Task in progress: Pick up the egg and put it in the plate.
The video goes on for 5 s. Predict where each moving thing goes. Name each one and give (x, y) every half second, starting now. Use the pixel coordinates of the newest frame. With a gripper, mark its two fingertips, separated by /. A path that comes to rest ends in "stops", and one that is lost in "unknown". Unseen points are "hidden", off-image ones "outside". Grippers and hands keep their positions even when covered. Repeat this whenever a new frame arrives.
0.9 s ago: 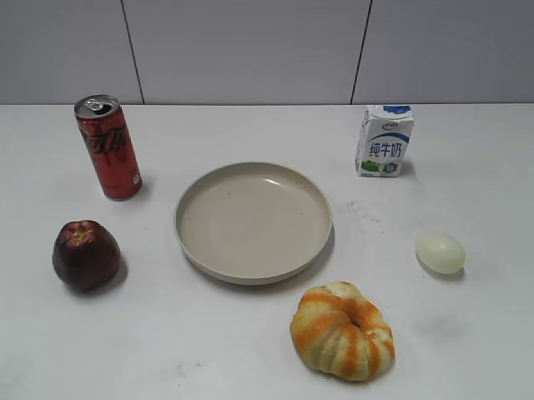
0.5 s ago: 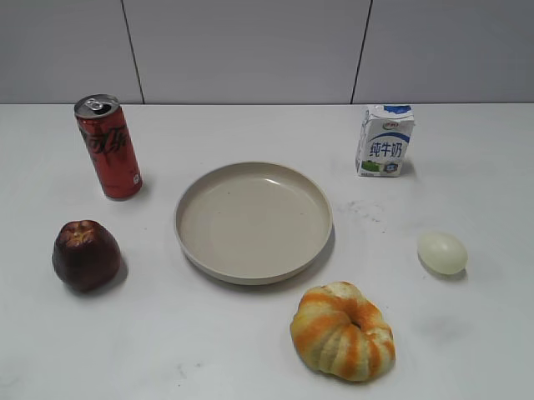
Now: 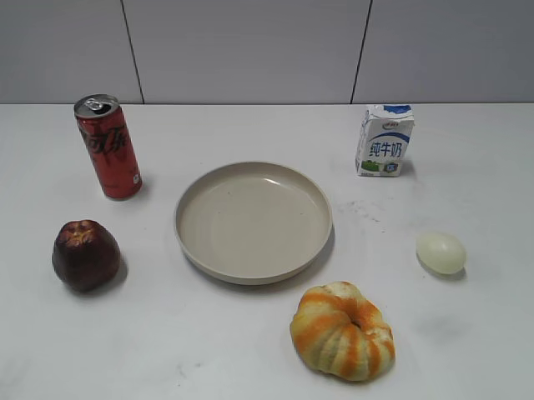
pale white egg: (441, 252) (441, 252) (442, 253) (444, 253) (395, 223) (290, 161) (266, 189) (250, 192) (252, 193) (248, 194) (253, 194)
black robot gripper: outside outside outside outside (375, 239)/(414, 222) (271, 176)/(306, 163) (251, 189)/(282, 178) (283, 158)/(330, 143) (415, 118)/(459, 114) (514, 111)/(532, 108) outside

